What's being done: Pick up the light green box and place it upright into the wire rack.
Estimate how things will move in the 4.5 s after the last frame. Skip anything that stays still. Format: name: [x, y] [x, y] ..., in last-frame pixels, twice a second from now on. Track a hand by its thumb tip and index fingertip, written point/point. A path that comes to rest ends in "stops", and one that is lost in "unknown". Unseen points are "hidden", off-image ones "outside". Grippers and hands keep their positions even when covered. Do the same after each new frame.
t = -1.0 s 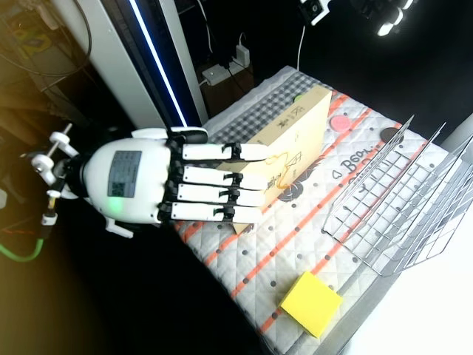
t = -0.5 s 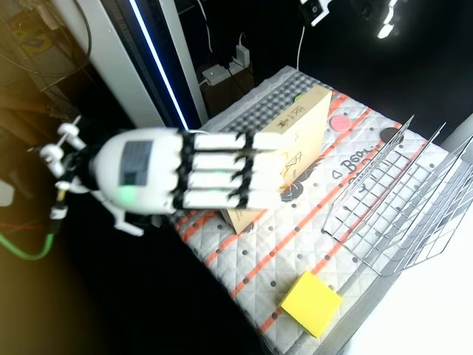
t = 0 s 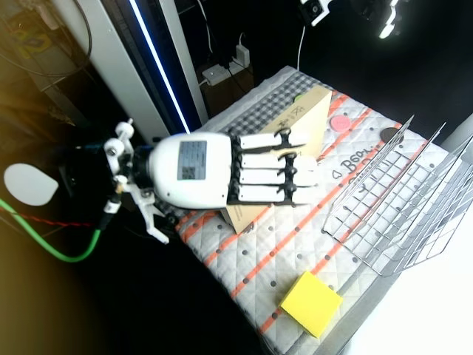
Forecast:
pale green flat box: [275, 157] [279, 158] [276, 143] [297, 115] [336, 118] [371, 130] [387, 129] [387, 134] [384, 151] [384, 170]
left robot hand: [234, 152]/[308, 139] [248, 160]/[289, 178] [244, 143]/[282, 160] [256, 114]/[303, 131] [297, 118]/[343, 137] [344, 135]/[384, 154] [362, 138]/[400, 157] [364, 143]/[401, 161] [362, 136]/[426, 141] [362, 126]/[469, 109]
right robot hand: [367, 13]/[382, 37] [367, 13]/[382, 38] [367, 14]/[383, 38] [367, 15]/[382, 40] [362, 15]/[380, 33] [359, 14]/[383, 24] [362, 15]/[386, 39] [362, 17]/[385, 40] [362, 18]/[383, 41] [361, 20]/[381, 44]

